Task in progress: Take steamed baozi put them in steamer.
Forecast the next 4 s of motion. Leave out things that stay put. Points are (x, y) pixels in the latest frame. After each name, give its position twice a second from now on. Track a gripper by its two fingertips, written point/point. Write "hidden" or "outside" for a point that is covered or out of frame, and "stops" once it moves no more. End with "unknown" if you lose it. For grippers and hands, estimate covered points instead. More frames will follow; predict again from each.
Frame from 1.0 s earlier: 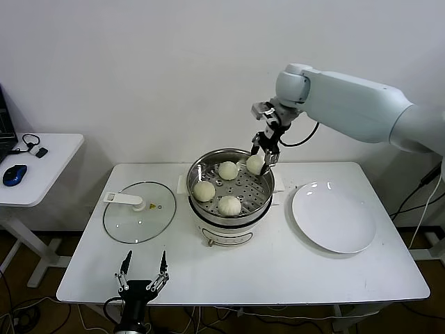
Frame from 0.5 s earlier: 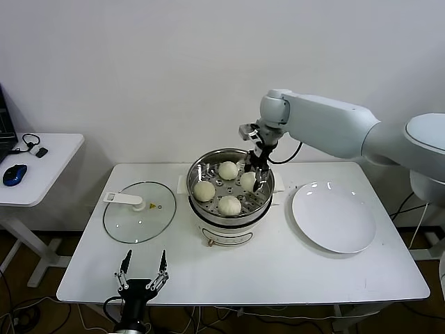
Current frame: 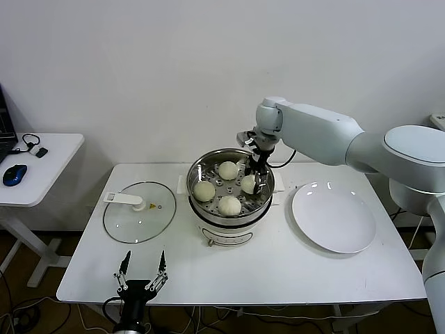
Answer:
robot's right gripper: (246, 180)/(254, 196) (247, 180)/(256, 195) (246, 176)/(256, 195) (244, 162)/(254, 183) (247, 138)/(250, 163) (265, 123)/(252, 147) (316, 151)/(290, 164) (339, 210)/(312, 216) (347, 226)/(319, 231)

